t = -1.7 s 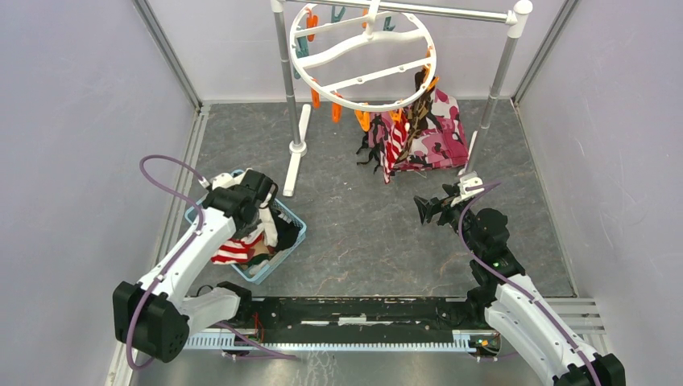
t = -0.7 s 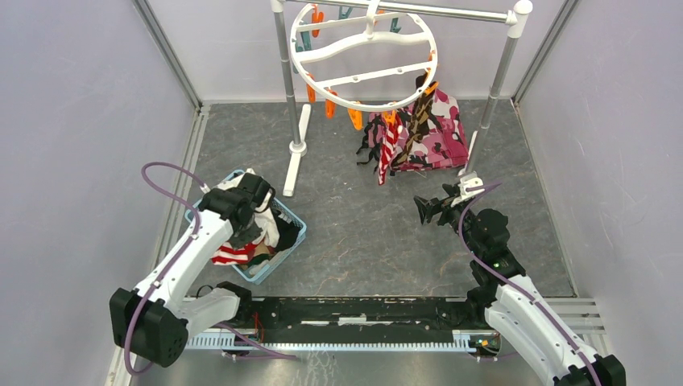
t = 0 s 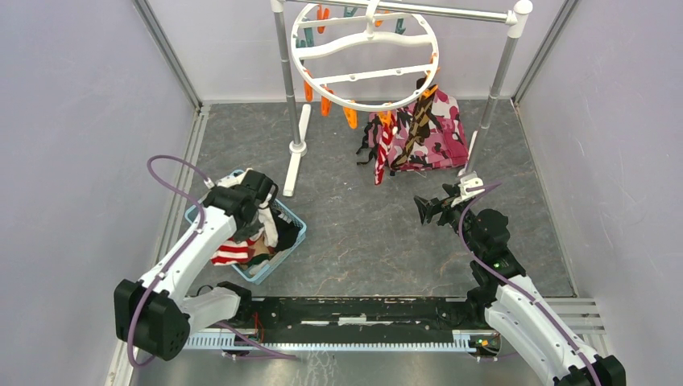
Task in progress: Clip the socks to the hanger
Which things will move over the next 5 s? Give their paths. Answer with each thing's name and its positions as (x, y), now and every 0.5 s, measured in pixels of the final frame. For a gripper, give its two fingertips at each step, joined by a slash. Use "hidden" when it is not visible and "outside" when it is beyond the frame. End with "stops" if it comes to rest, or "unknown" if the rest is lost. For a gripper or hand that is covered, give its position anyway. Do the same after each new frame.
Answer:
red and white striped sock: (234, 251) (229, 247) (248, 229) (276, 212) (313, 202) (341, 202) (349, 202) (344, 201) (345, 203) (355, 219) (374, 236)
orange clothespin: (350, 116) (347, 115) (343, 114) (341, 113) (339, 111) (337, 110) stops
white sock: (265, 221) (261, 215) (252, 207) (244, 210) (247, 212) (240, 207) stops
robot's left gripper: (243, 237)/(243, 237) (237, 235)/(237, 235) (248, 213)/(248, 213) (274, 203)/(274, 203) (313, 199)/(313, 199) (334, 194)/(334, 194) (344, 199)/(344, 199) (336, 196)/(336, 196) (339, 197)/(339, 197) (342, 194)/(345, 196) (333, 205)/(340, 217)
robot's right gripper: (416, 196)/(442, 184) (415, 196)/(441, 185) (414, 196)/(441, 185) (412, 198)/(438, 185) (395, 211)/(415, 190) (374, 240)/(385, 209) (358, 243)/(365, 217) (356, 230)/(358, 223) (352, 230)/(356, 220) (357, 230)/(357, 230) (387, 211)/(387, 211)

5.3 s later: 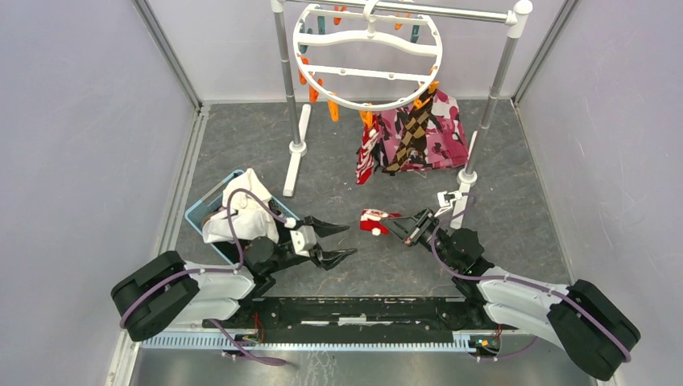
red and white striped sock: (377, 222) (373, 228) (372, 230) (371, 230) (371, 230) (370, 231) (367, 232) (369, 233) (369, 241) stops
robot's left gripper: (350, 226)/(357, 247) (359, 219)/(366, 239) (363, 219)/(366, 227) (361, 218)/(367, 235) (356, 209)/(369, 238) (366, 228)/(366, 228) (358, 232)/(358, 232) (358, 232)/(358, 232) (359, 237)/(359, 237) (360, 239)/(360, 239) (355, 226)/(358, 248)
robot's right gripper: (381, 219)/(381, 219) (377, 223)/(377, 223) (376, 223)/(376, 223) (375, 224)/(375, 224) (374, 224)/(374, 224) (374, 225)/(374, 225) (379, 225)/(391, 210) (380, 237)/(393, 205) (368, 246)/(374, 218) (364, 240)/(367, 229) (366, 232)/(366, 232)

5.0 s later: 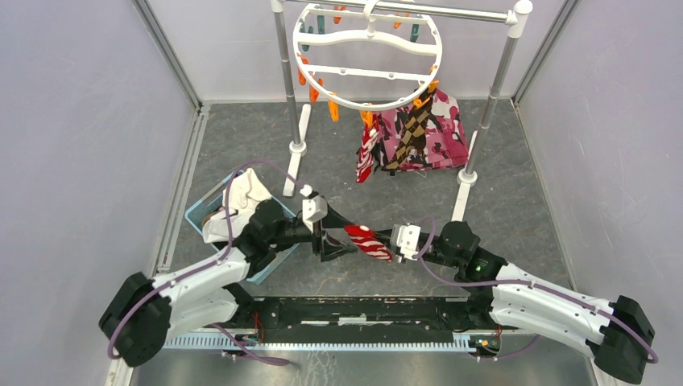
white sock: (241, 209) (242, 209) (243, 209) (242, 209) (242, 209) (242, 209) (242, 209) (247, 214) (250, 221) stops
robot's left gripper: (354, 226)/(357, 248) (327, 199)/(340, 225) (328, 176)/(335, 194) (347, 203)/(351, 231) (356, 215)/(358, 233) (359, 223)/(359, 223) (350, 197)/(358, 226) (322, 154)/(333, 171) (323, 118)/(335, 130) (326, 110)/(339, 118) (328, 104)/(340, 112)
robot's right gripper: (366, 232)/(366, 232) (370, 224)/(370, 224) (371, 219)/(371, 219) (368, 223)/(368, 223) (364, 228)/(364, 228) (363, 232)/(365, 225) (366, 226)/(366, 226) (371, 218)/(371, 218) stops

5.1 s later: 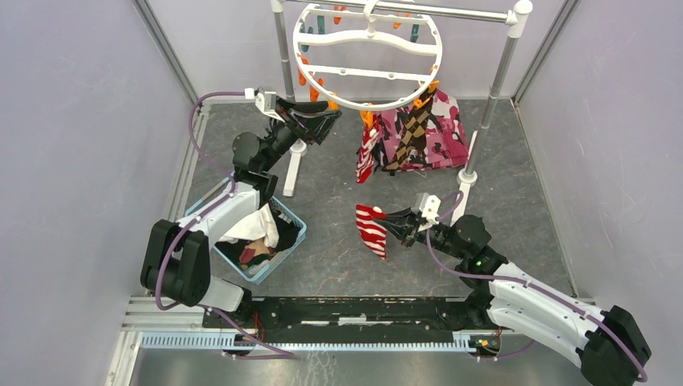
red and white striped sock: (371, 228) (372, 228) (372, 228) (370, 224) (355, 198) (337, 168) (348, 158) stops
robot's left gripper: (328, 102)/(340, 110) (331, 96)/(340, 103) stops
robot's right gripper: (374, 217)/(374, 217) (374, 216)/(374, 216) (375, 215)/(375, 215) (373, 215)/(373, 215) (356, 181)/(356, 181) (338, 149)/(338, 149) (349, 139)/(349, 139) (347, 136)/(347, 136) stops

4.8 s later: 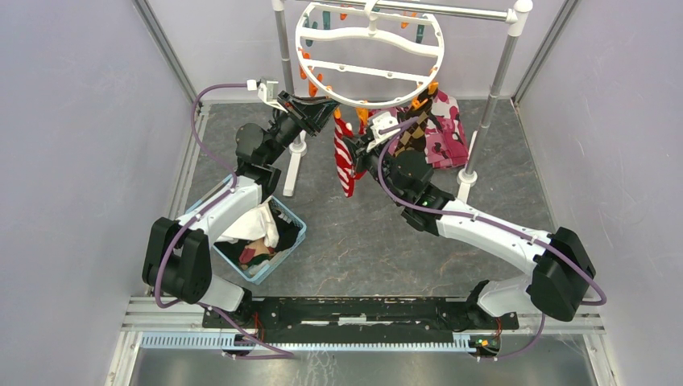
red and white striped sock: (345, 155) (348, 156) (346, 158) (346, 160) (336, 161) (326, 162) (332, 153) (336, 146) (340, 153) stops
robot's right gripper: (345, 134)/(345, 134) (345, 132)/(345, 132) (340, 135)/(340, 135) (344, 141)/(344, 141) (338, 141)/(338, 141) (322, 145)/(322, 145) (331, 131)/(331, 131) (337, 124)/(337, 124) (340, 134)/(340, 134) stops

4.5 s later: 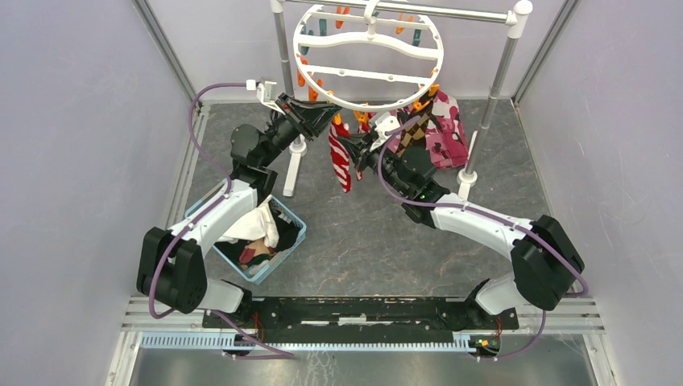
red and white striped sock: (340, 156) (339, 154) (338, 153) (336, 152) (340, 150) (341, 148) (341, 149) (349, 151) (360, 155) (362, 156) (378, 154)
orange clothespin: (336, 114) (337, 115) (337, 116) (337, 116) (337, 117) (337, 117) (338, 115) (341, 115) (347, 118) (363, 122) (382, 121)
robot's left gripper: (337, 102)/(340, 104) (338, 103)/(341, 105) (339, 104)/(341, 106) (339, 104)/(342, 106) (340, 105)/(342, 107) (340, 106)/(342, 108) (340, 106)/(342, 108) (334, 101)/(344, 111) (316, 118)/(329, 131) (312, 153)/(327, 166) (310, 173)/(325, 183)
robot's right gripper: (340, 134)/(340, 134) (338, 130)/(338, 130) (340, 128)/(340, 128) (339, 128)/(339, 128) (341, 126)/(341, 126) (343, 125)/(343, 125) (343, 124)/(343, 124) (342, 126)/(343, 125) (351, 136)/(360, 126) (361, 153)/(375, 137) (382, 167)/(403, 149)

